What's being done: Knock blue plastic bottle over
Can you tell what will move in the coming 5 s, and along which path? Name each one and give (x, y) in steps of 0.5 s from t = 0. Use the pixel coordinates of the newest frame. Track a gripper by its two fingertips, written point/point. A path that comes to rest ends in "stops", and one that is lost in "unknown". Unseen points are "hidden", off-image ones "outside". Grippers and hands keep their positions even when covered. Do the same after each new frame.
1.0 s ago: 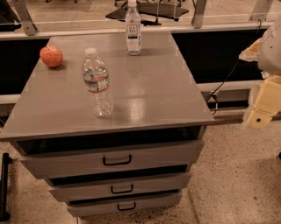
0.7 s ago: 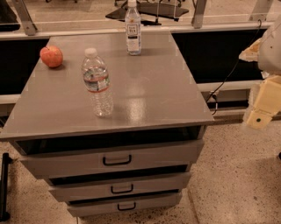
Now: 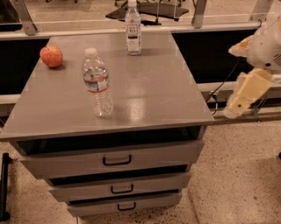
blue-tinted plastic bottle with white label: (133, 28) (133, 28) (133, 28) (133, 28) (133, 28) (133, 28) (133, 28) (133, 28) (133, 28) (133, 26) (140, 16)
robot gripper with yellow fingers: (228, 115)/(229, 51) (197, 95)/(206, 41) (162, 77)/(180, 30) (144, 66)/(167, 23) (140, 64)/(165, 22) (129, 53)/(158, 20) (120, 42)/(152, 18) (116, 37)/(146, 17) (114, 35)/(141, 17) (124, 29)/(133, 22) (130, 19)/(139, 13)

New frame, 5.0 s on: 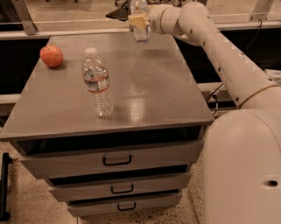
blue-tinted plastic bottle with white label: (140, 16) (142, 27) (145, 37) (146, 49) (147, 61) (147, 64) stops
robot gripper with yellow fingers: (130, 19)/(139, 13) (132, 31)/(140, 24) (135, 43)/(141, 35) (138, 56)/(142, 47) (140, 70)/(143, 60) (141, 74)/(144, 63) (141, 74)/(145, 63) (141, 77)/(146, 59) (142, 78)/(149, 49) (159, 67)/(169, 40) (176, 56)/(189, 31)

